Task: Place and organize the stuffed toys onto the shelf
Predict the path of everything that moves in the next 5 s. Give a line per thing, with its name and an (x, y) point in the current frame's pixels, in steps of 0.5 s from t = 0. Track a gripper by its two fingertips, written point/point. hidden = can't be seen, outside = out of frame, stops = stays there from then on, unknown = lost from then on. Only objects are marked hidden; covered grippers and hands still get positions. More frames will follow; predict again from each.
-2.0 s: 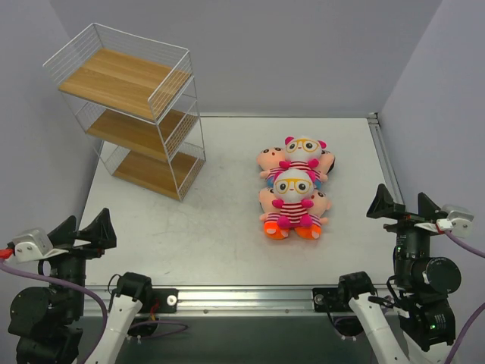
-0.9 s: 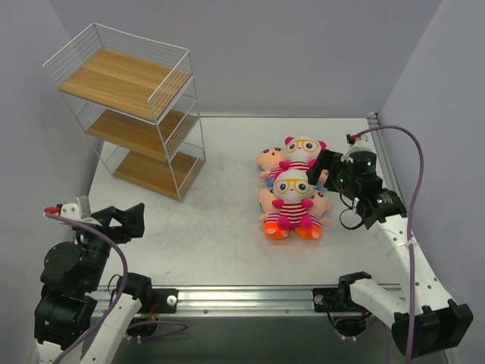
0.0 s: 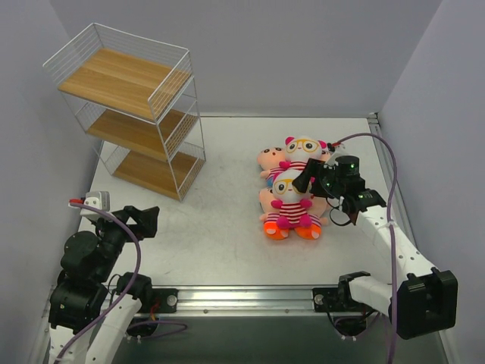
pink and white panda plush with glasses: (292, 197) (294, 196) (292, 175) (269, 175) (267, 172) (266, 171) (265, 171) (263, 154) (239, 81) (181, 40) (115, 14)
robot's left gripper: (130, 210)/(157, 208) (153, 200)/(177, 201) (179, 187)/(202, 189) (229, 177)/(254, 185) (243, 175)/(265, 183) (249, 177)/(265, 183) (255, 178)/(258, 179) (248, 168)/(251, 169) (230, 105)/(234, 107) (168, 34)/(171, 35) (104, 14)/(107, 14)
robot's right gripper: (294, 183)/(308, 185) (301, 182)/(302, 182) (300, 162)/(301, 162) (279, 163)/(280, 164) (274, 161)/(275, 161) (272, 162)/(273, 163) (270, 162)/(273, 163) (285, 151)/(308, 156) (304, 157)/(329, 157) (282, 166)/(309, 159) (265, 176)/(292, 163)

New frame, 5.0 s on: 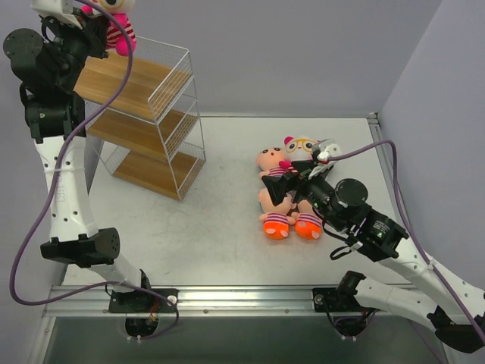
pink and white panda plush with glasses: (111, 13) (108, 23) (103, 25) (99, 27) (102, 29) stops
robot's left gripper: (102, 14)/(105, 15) (102, 29)/(105, 29) (94, 33)/(97, 33) (91, 28)/(95, 29) (86, 32)/(103, 35) (77, 32)/(106, 37) (71, 38)/(103, 40) (93, 95)/(127, 93) (114, 172)/(147, 175) (152, 193)/(176, 201) (166, 193)/(188, 200)
robot's right gripper: (264, 177)/(291, 163) (254, 180)/(281, 165) (251, 183)/(276, 166) (248, 184)/(273, 168) (248, 185)/(273, 168) (249, 185)/(274, 167) (252, 182)/(278, 166) (290, 150)/(319, 150) (316, 138)/(339, 146) (310, 143)/(328, 151) (309, 146)/(313, 148)

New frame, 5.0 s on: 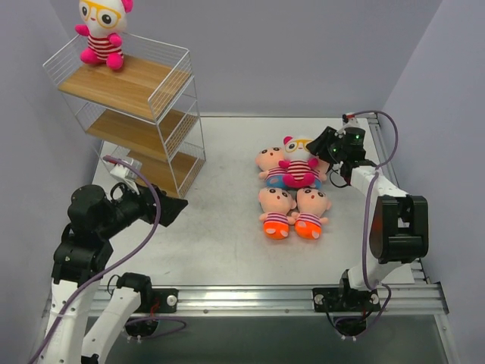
pink and white panda plush with glasses: (300, 160) (300, 151) (278, 158) (273, 166) (273, 169) (272, 169) (276, 153) (254, 107) (188, 44) (145, 22) (145, 26)
robot's left gripper: (166, 193)/(187, 201) (197, 192)/(219, 199) (233, 178)/(259, 185) (252, 176)/(272, 181) (257, 179)/(266, 181) (261, 180)/(261, 180) (259, 173)/(260, 173) (253, 117)/(253, 117) (174, 55)/(174, 55) (127, 29)/(127, 29) (141, 37)/(141, 37)
robot's right gripper: (308, 146)/(314, 148) (309, 137)/(310, 138) (292, 146)/(293, 147) (279, 157)/(281, 157) (276, 159)/(277, 159) (274, 158)/(286, 161) (303, 159)/(327, 165) (323, 169)/(350, 175) (310, 174)/(339, 176) (302, 177)/(331, 175) (292, 178)/(320, 173)

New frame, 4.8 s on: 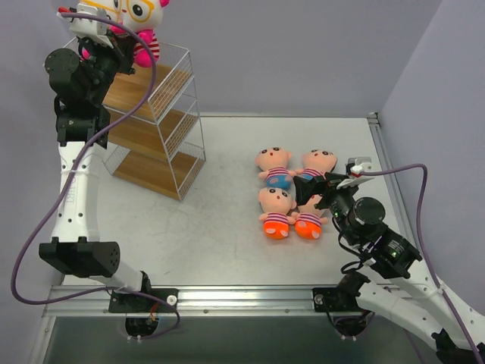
pink and white panda plush with glasses: (141, 24) (153, 30) (158, 35) (163, 39) (167, 41) stops
boy doll with orange shorts: (277, 212) (277, 212) (277, 212) (277, 212) (277, 212) (277, 212) (277, 212) (277, 212) (274, 213) (266, 216) (256, 211)
robot's left gripper: (133, 34)/(133, 34) (147, 42)/(147, 42) (152, 47)/(152, 47) (155, 52)/(155, 52) (152, 52)/(161, 56) (139, 46)/(161, 54) (107, 60)/(140, 63) (107, 137)/(137, 133) (125, 190)/(153, 186) (151, 205)/(174, 201) (193, 219)/(216, 219)
robot's right gripper: (295, 177)/(324, 173) (291, 177)/(320, 173) (291, 178)/(319, 173) (290, 178)/(319, 173) (290, 178)/(318, 173) (289, 179)/(318, 173) (280, 179)/(309, 175) (285, 184)/(309, 186) (274, 198)/(290, 199) (259, 205)/(276, 205) (259, 204)/(260, 204)

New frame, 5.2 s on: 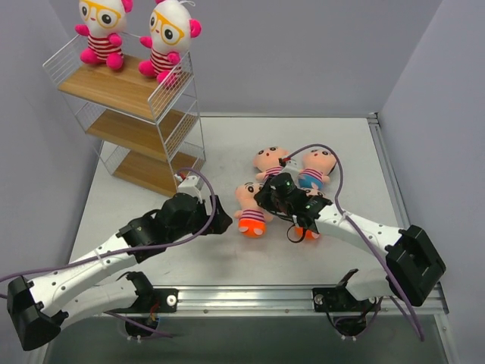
boy doll with orange shorts: (252, 209) (243, 198) (240, 197) (218, 204) (183, 210) (158, 209) (141, 191) (136, 168) (138, 165) (136, 165) (134, 165)
robot's left gripper: (208, 220)/(231, 220) (221, 218)/(242, 217) (231, 215)/(232, 215) (207, 221)/(207, 221) (173, 227)/(173, 227) (154, 227)/(154, 227) (139, 206)/(139, 206) (130, 180)/(130, 180) (128, 178)/(132, 177) (119, 178)/(135, 173) (112, 188)/(128, 175)
robot's right gripper: (256, 197)/(257, 197) (249, 187)/(250, 188) (246, 187)/(247, 187) (242, 189)/(258, 195) (249, 187)/(266, 193) (258, 186)/(276, 190) (263, 187)/(282, 188) (270, 186)/(289, 184) (270, 189)/(288, 185) stops

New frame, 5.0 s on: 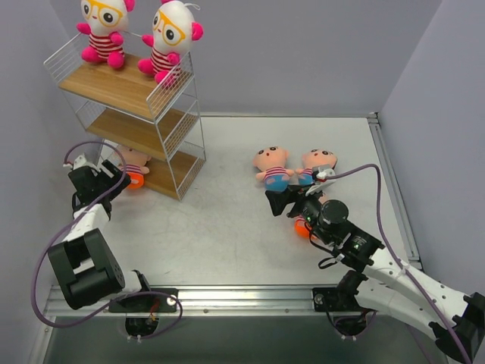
robot's left gripper: (112, 190)/(128, 176) (116, 190)/(123, 175) (127, 183)/(129, 178) (125, 171)/(125, 171) (127, 167)/(127, 167) (125, 168)/(127, 166) (119, 171)/(126, 163) (110, 180)/(123, 163) (109, 188)/(132, 173) (121, 191)/(150, 186) (154, 192)/(178, 198)
robot's right gripper: (268, 191)/(287, 186) (269, 191)/(287, 186) (267, 192)/(286, 187) (267, 192)/(286, 187) (266, 192)/(284, 187) (264, 193)/(283, 187) (264, 193)/(283, 187) (269, 192)/(289, 186) (283, 179)/(307, 179) (312, 184)/(331, 187) (315, 195)/(331, 202)

